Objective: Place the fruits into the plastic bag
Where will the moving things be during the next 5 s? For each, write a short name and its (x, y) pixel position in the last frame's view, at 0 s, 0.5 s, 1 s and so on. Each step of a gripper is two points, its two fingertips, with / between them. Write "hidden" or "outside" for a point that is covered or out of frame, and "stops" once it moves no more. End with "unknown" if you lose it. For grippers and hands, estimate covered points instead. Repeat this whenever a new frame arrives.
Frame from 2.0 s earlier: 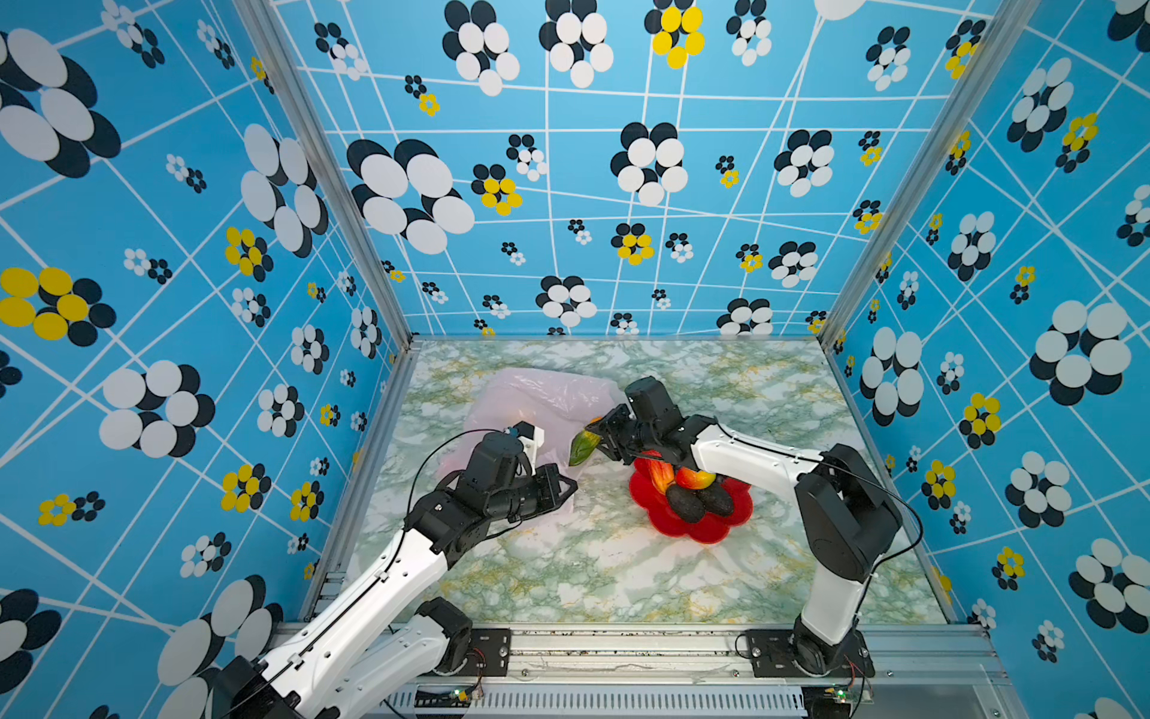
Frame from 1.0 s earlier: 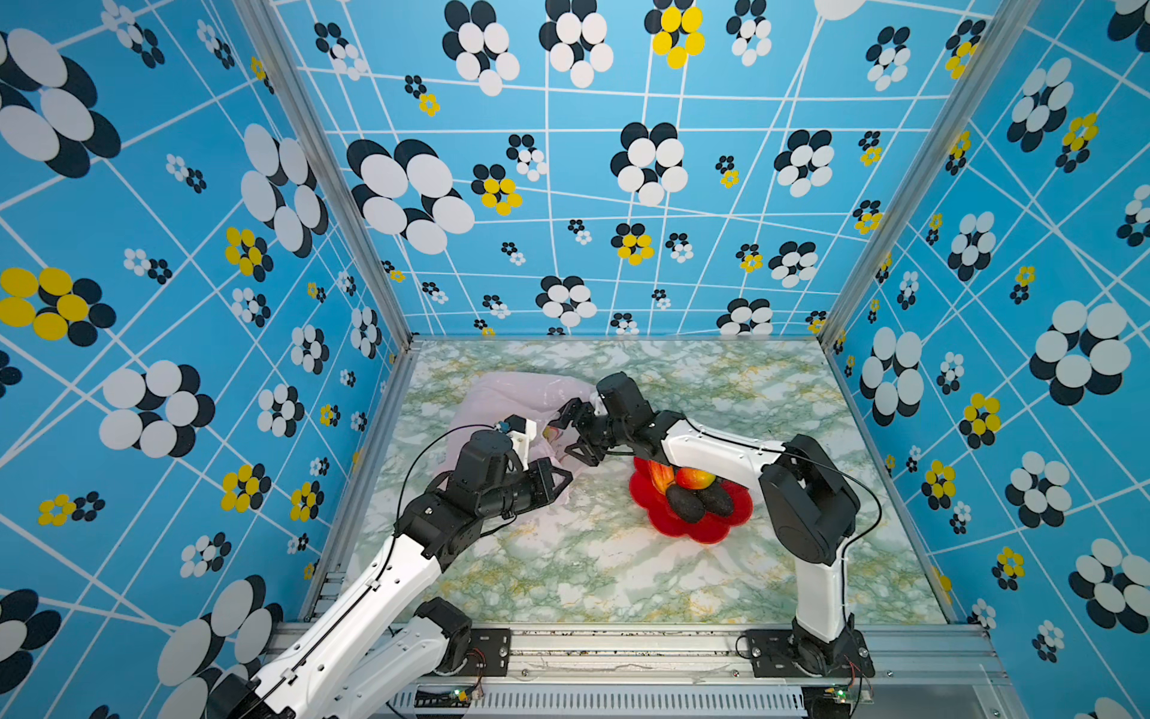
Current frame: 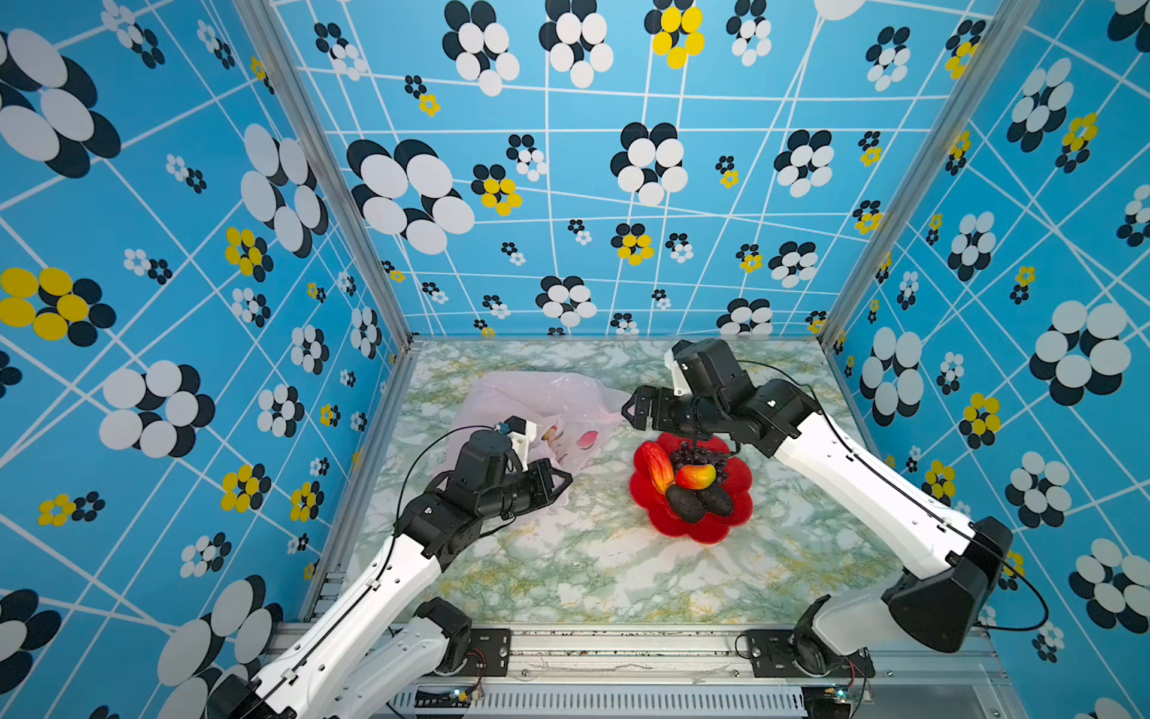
small red-yellow peach: (694, 475) (694, 475) (694, 475) (692, 475) (690, 476) (691, 468) (677, 446) (627, 433) (595, 440) (580, 452) (571, 451)
robot's right gripper: (624, 411)/(668, 419) (678, 446)/(728, 453) (687, 473)/(731, 490) (680, 470)/(712, 489) (684, 471)/(705, 483) (695, 459)/(710, 469) (675, 439)/(686, 452) (626, 423)/(638, 435) (594, 420)/(606, 430) (580, 447)/(593, 455) (564, 445)/(582, 461)

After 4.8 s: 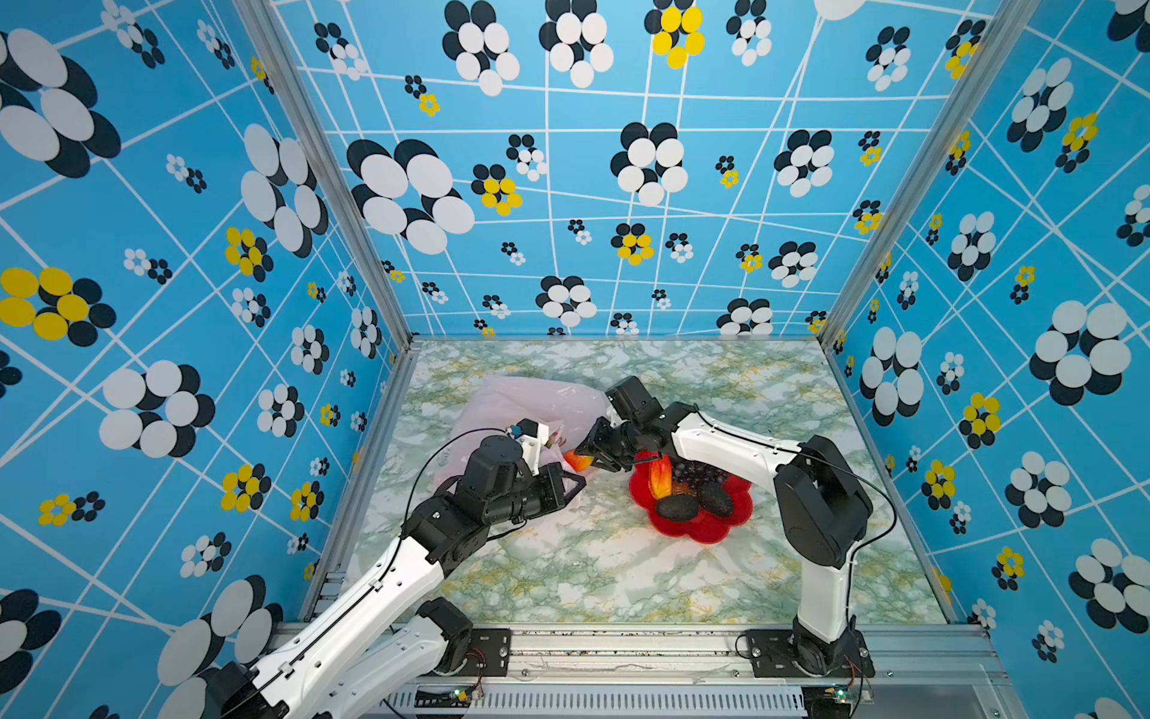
pink plastic bag: (530, 440) (535, 440) (565, 443) (589, 447) (590, 452) (595, 458) (598, 456) stops
small red-yellow peach: (579, 460) (562, 440) (588, 446) (609, 453) (611, 463) stops
robot's left gripper: (586, 480)/(586, 480) (589, 476)/(589, 476) (588, 476)/(588, 476) (589, 476)/(589, 476) (584, 473)/(584, 473) (577, 466)/(577, 466) (561, 460)/(561, 460) (549, 453)/(549, 453) stops
robot's right gripper: (576, 452)/(588, 462) (552, 416)/(575, 441) (631, 365)/(651, 394) (651, 391)/(673, 422) (636, 433)/(666, 462) (630, 460)/(661, 492) (566, 428)/(589, 462) (560, 392)/(571, 426) (576, 359)/(593, 381) (640, 384)/(679, 402) (664, 428)/(711, 441)

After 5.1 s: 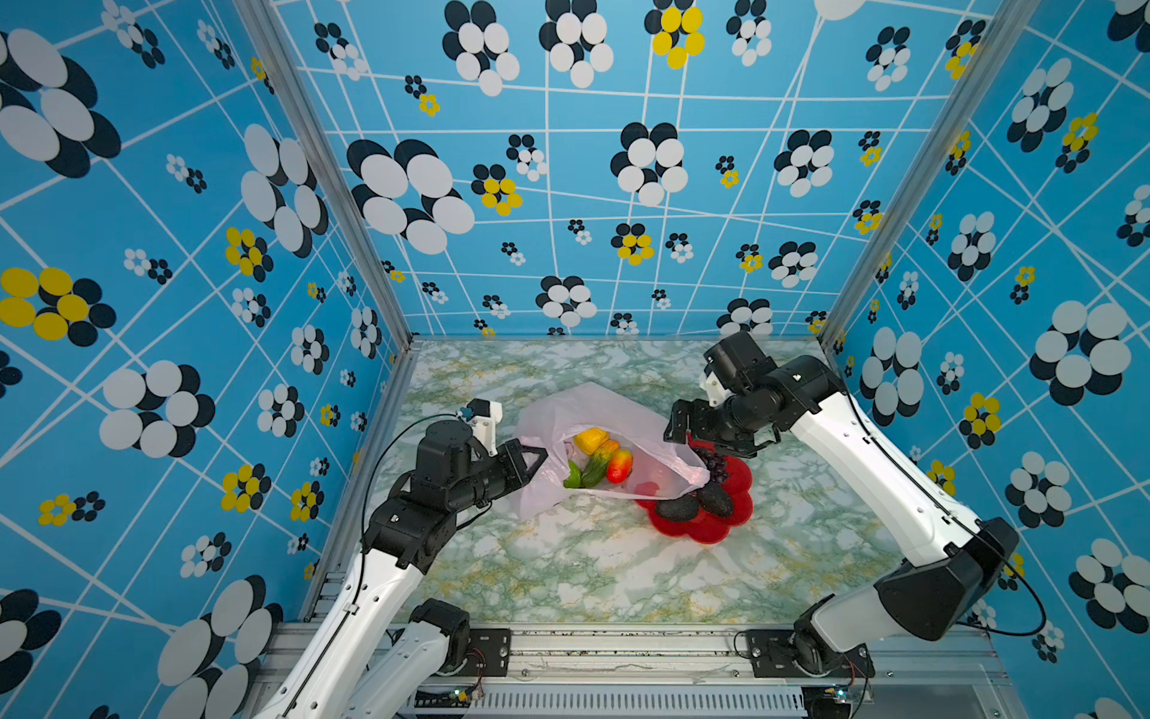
pink plastic bag: (604, 451) (600, 451) (592, 449) (582, 449) stops
small red-yellow peach: (618, 466) (617, 468) (612, 471) (602, 478) (602, 478) (602, 480) (600, 482) hidden hidden hidden hidden
dark avocado: (715, 498) (715, 498) (715, 498) (715, 498) (715, 498) (715, 498) (715, 498) (713, 495) (707, 479) (634, 451) (576, 447)
robot's right gripper: (666, 437)/(714, 449) (685, 473)/(735, 477) (671, 422)/(718, 431) (711, 479)/(755, 491) (702, 496)/(742, 501) (700, 499)/(735, 499) (699, 496)/(725, 495) (700, 489)/(722, 488) (693, 468)/(715, 470) (653, 414)/(671, 420) (566, 437)/(584, 440)

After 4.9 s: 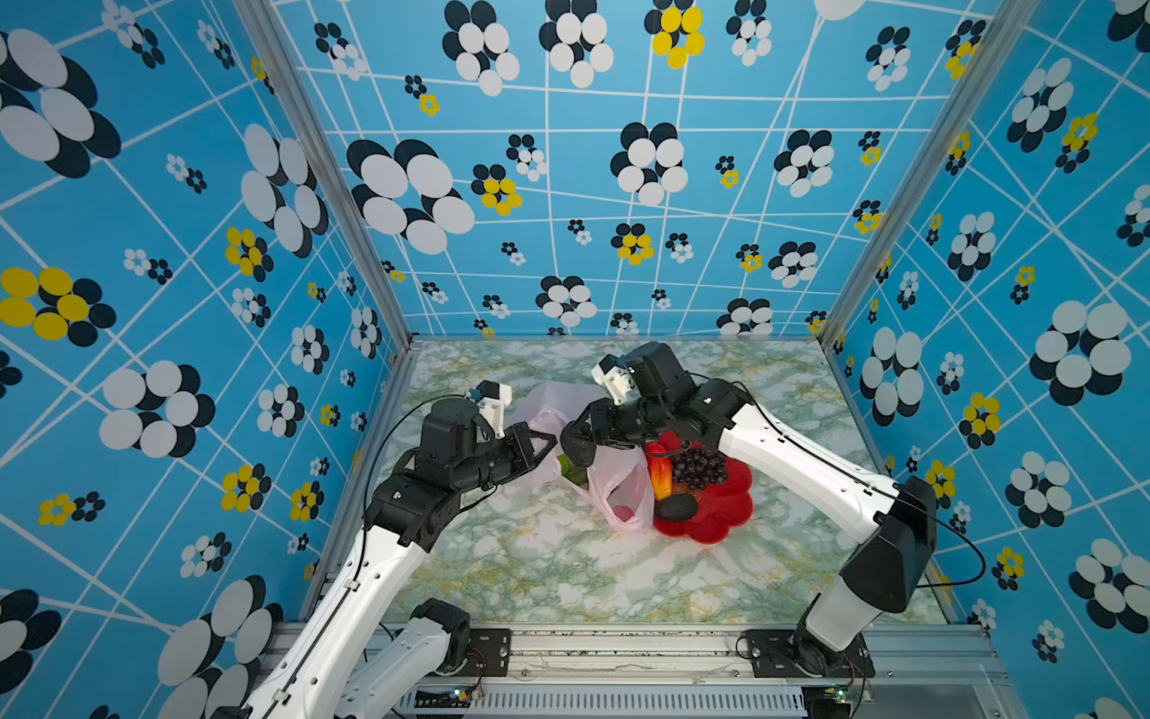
dark avocado: (577, 444) (571, 464) (562, 484) stops
dark avocado: (676, 507) (676, 507) (676, 507) (676, 507) (676, 507) (676, 507) (676, 507) (675, 505) (675, 478) (630, 452) (571, 456)
robot's right gripper: (568, 434)/(586, 437) (555, 450)/(575, 451) (550, 479)/(570, 478) (540, 455)/(568, 456) (604, 435)/(650, 435) (668, 507)/(716, 520) (660, 499)/(699, 516) (661, 502)/(688, 514) (675, 491)/(697, 501) (611, 427)/(630, 436) (560, 462)/(580, 469)

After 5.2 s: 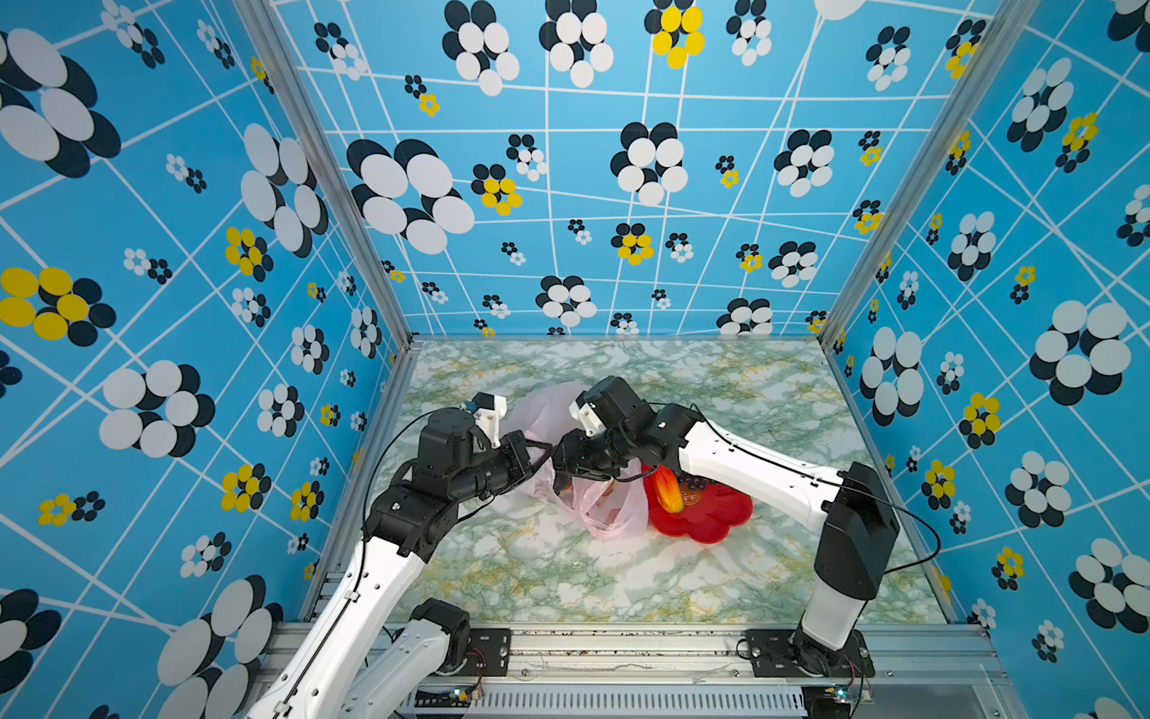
dark avocado: (568, 457) (566, 482) (569, 486) (571, 487) stops
robot's right gripper: (547, 467)/(568, 472) (540, 484)/(572, 488) (597, 467)/(644, 459) (609, 454)/(656, 440) (587, 520)/(619, 502) (588, 538)/(600, 530) (617, 497)/(619, 496) (647, 413)/(648, 413) (687, 438)/(693, 442) (690, 419)/(729, 436) (674, 476)/(705, 482)

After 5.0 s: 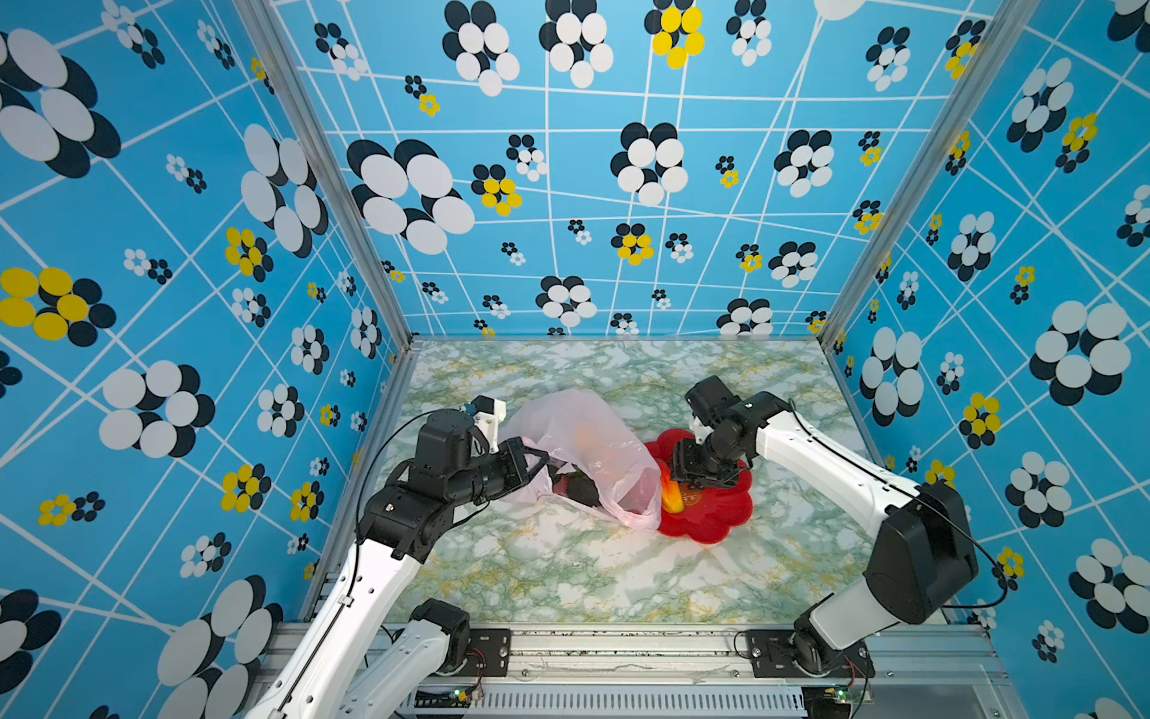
long red-orange mango: (668, 485) (668, 485) (668, 473) (656, 449) (595, 488) (577, 486) (575, 465) (571, 477) (572, 481) stops
robot's right gripper: (672, 477)/(702, 483) (652, 493)/(680, 496) (660, 491)/(673, 492) (652, 460)/(664, 462) (590, 502)/(600, 510) (574, 504)/(584, 512) (574, 449)/(596, 460) (595, 427)/(631, 435) (600, 470)/(634, 460) (594, 510)/(623, 498) (645, 438)/(676, 444)

